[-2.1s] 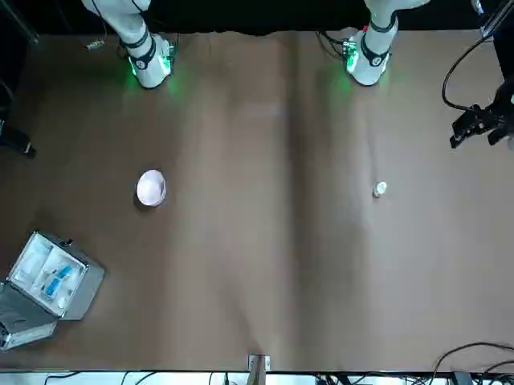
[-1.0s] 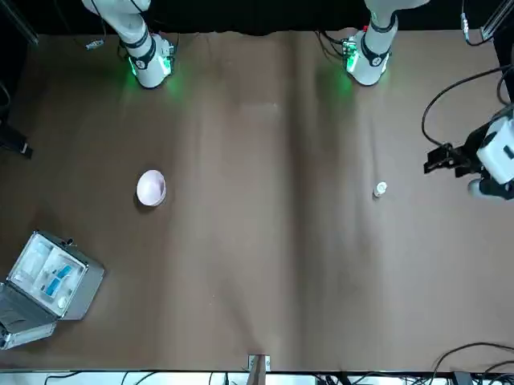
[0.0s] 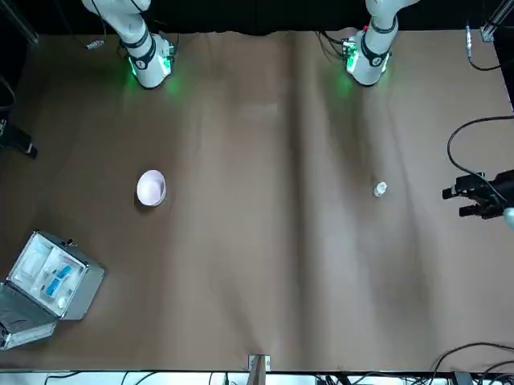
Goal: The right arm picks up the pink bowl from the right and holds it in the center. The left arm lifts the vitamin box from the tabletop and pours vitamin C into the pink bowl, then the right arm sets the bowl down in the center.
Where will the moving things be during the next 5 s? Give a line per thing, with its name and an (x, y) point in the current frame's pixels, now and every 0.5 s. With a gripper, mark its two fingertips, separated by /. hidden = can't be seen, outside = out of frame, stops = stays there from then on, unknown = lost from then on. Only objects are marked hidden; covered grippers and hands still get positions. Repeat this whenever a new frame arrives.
left gripper: (30, 150)/(35, 155) (43, 150)/(48, 156) (46, 151)/(52, 157) (49, 155)/(54, 161) (78, 175)/(82, 179) (105, 184)/(107, 186) (122, 185)/(124, 187) (133, 183)/(137, 185) (135, 185)/(138, 187) (138, 186)/(140, 188) (141, 187)/(141, 189)
right gripper: (443, 195)/(459, 213) (443, 202)/(450, 229) (431, 185)/(430, 219) (419, 176)/(415, 211) (408, 174)/(404, 207) (399, 176)/(395, 205) (391, 177)/(387, 204) (383, 178)/(379, 204) (381, 180)/(377, 201) (379, 183)/(376, 197) (372, 189)/(370, 200)

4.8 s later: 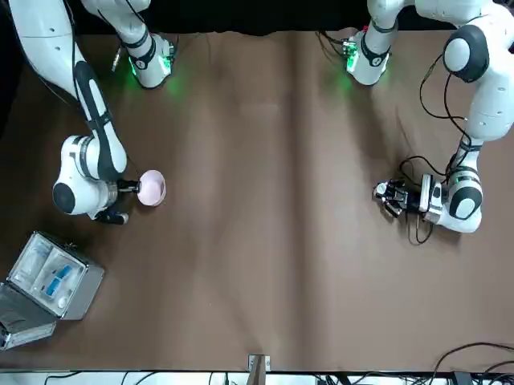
pink bowl: (151, 188) (151, 188) (151, 187) (151, 187) (164, 187) (178, 186) (195, 184) (222, 177) (236, 178) (241, 179) (244, 178)
small white vitamin bottle: (380, 189) (367, 201) (354, 213) (338, 223) (307, 224) (276, 224) (251, 224) (244, 220) (242, 215) (245, 212) (250, 210)
left gripper: (141, 187)/(141, 189) (141, 187)/(141, 189) (142, 186)/(142, 189) (143, 186)/(142, 188) (156, 185)/(155, 188) (170, 184)/(168, 187) (187, 182)/(186, 184) (214, 174)/(213, 176) (228, 173)/(227, 175) (233, 174)/(231, 177) (235, 173)/(234, 175)
right gripper: (377, 184)/(375, 195) (365, 196)/(362, 207) (352, 208)/(349, 220) (335, 219)/(332, 232) (304, 220)/(301, 233) (273, 220)/(271, 234) (249, 220)/(246, 234) (242, 217)/(240, 231) (240, 213)/(238, 226) (243, 211)/(240, 221) (247, 210)/(245, 218)

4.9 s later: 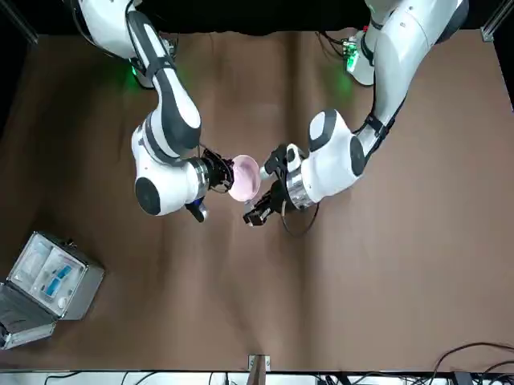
small white vitamin bottle: (250, 210) (253, 210) (259, 201) (260, 200) (262, 198) (265, 197) (263, 197) stops
right gripper: (247, 210)/(244, 219) (249, 209)/(247, 216) (255, 200)/(252, 206) (257, 198)/(253, 204) (261, 197)/(255, 202) (267, 196)/(258, 201) (268, 196)/(256, 201) stops

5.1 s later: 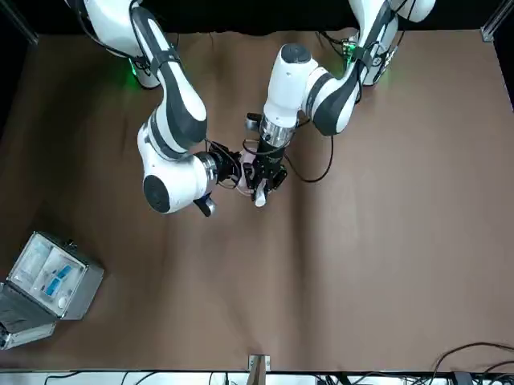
pink bowl: (250, 172) (249, 172) (249, 173) (248, 175) (247, 176) (248, 176) (249, 176) (250, 176) (248, 177) (238, 184) (237, 195)
small white vitamin bottle: (261, 194) (256, 195) (252, 193) (251, 192) (252, 192) (256, 196) (261, 197) (268, 197) (288, 199) (319, 211) (346, 222)
left gripper: (242, 167)/(240, 169) (242, 166)/(240, 169) (241, 167)/(240, 170) (240, 169)/(239, 171) (239, 171)/(238, 173) (239, 170)/(238, 173) (239, 170)/(238, 172) (240, 170)/(238, 172) (239, 172)/(237, 174) (228, 179)/(227, 181) (227, 190)/(226, 192)
right gripper: (267, 195)/(253, 199) (262, 196)/(248, 199) (258, 194)/(244, 197) (257, 193)/(243, 196) (258, 193)/(244, 196) (262, 196)/(248, 200) (264, 195)/(254, 201) (267, 195)/(262, 201) (287, 195)/(283, 207) (318, 205)/(314, 220) (345, 215)/(341, 230)

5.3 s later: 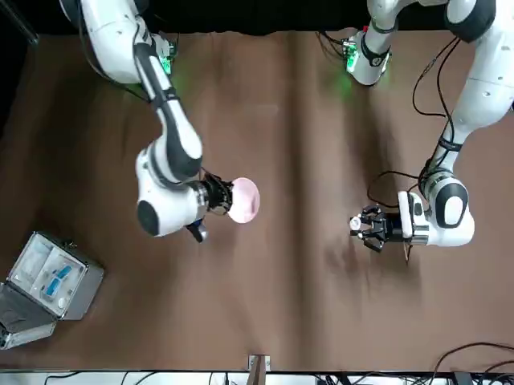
pink bowl: (243, 201) (260, 210) (264, 215) stops
small white vitamin bottle: (355, 225) (367, 223) (366, 220) (363, 217) stops
left gripper: (234, 196)/(232, 198) (253, 206)/(252, 207) (259, 209)/(256, 210) (261, 209)/(258, 209) (262, 211)/(258, 210) (263, 215)/(258, 212) (247, 220)/(242, 216) (207, 226)/(203, 223) (159, 217)/(158, 217) (102, 196)/(107, 201) (101, 191)/(106, 195)
right gripper: (354, 218)/(350, 233) (365, 217)/(362, 230) (364, 214)/(362, 226) (360, 211)/(358, 223) (370, 210)/(369, 229) (383, 210)/(383, 237) (390, 207)/(391, 241) (388, 199)/(390, 238) (392, 195)/(401, 237) (402, 194)/(422, 237) (410, 195)/(442, 221)

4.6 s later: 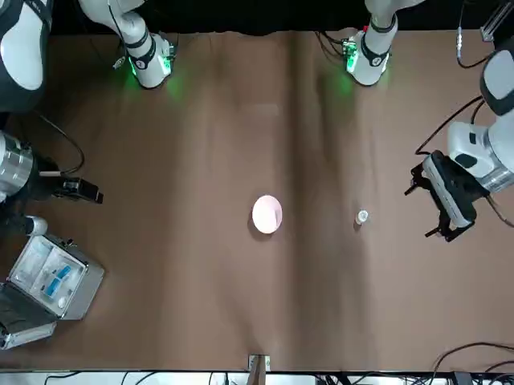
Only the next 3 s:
left gripper: (96, 194)/(102, 199) (102, 190)/(107, 194) (83, 175)/(89, 181) (63, 160)/(70, 167) (58, 151)/(64, 158) (61, 148)/(67, 156) (61, 144)/(67, 152)
right gripper: (405, 194)/(426, 236) (411, 195)/(446, 217) (426, 173)/(465, 187) (441, 150)/(483, 155) (452, 145)/(494, 148) (450, 156)/(489, 156) (444, 164)/(482, 163)

